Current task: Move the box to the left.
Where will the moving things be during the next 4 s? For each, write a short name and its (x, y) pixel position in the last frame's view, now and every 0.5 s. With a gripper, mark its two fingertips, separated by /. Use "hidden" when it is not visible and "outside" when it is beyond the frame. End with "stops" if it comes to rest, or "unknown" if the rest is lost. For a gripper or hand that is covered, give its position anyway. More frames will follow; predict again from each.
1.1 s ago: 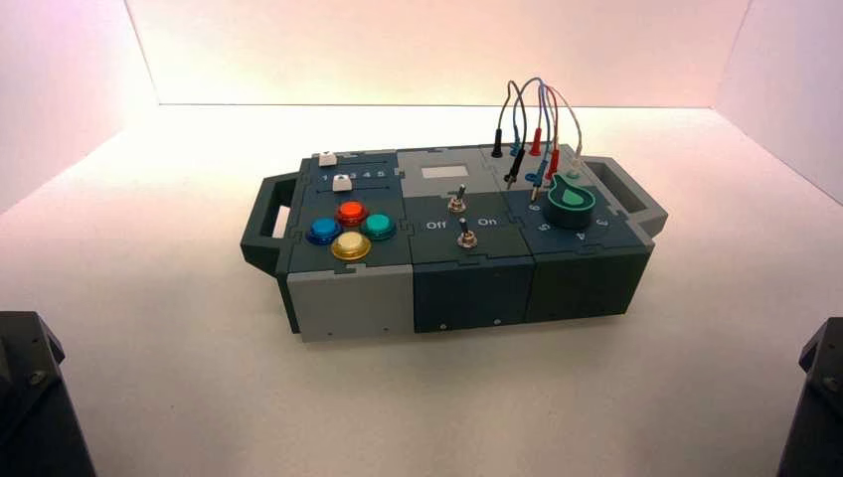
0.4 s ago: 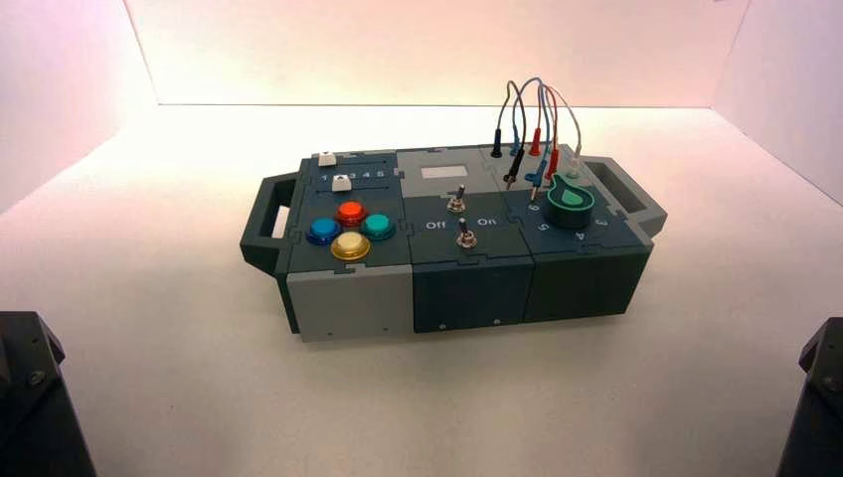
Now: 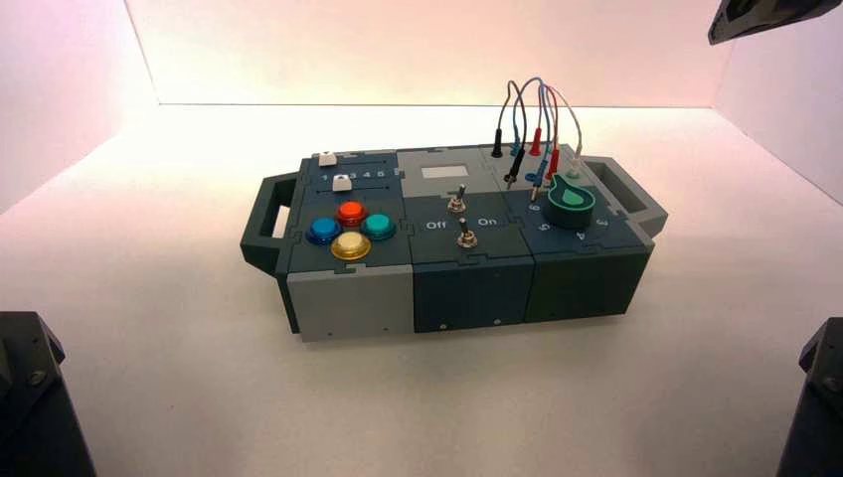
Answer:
control box with buttons and wires: (454, 240) (454, 240) (454, 240) (454, 240) (396, 245) (331, 251) (302, 254) (276, 257) (258, 258)
robot's right gripper: (735, 30)/(736, 30) (744, 102)/(744, 102) (702, 180)/(703, 180) (666, 201)/(667, 201) (605, 225)/(605, 225) (554, 233)/(554, 233) (493, 224)/(494, 224) (499, 186)/(500, 186) (527, 81)/(528, 81)

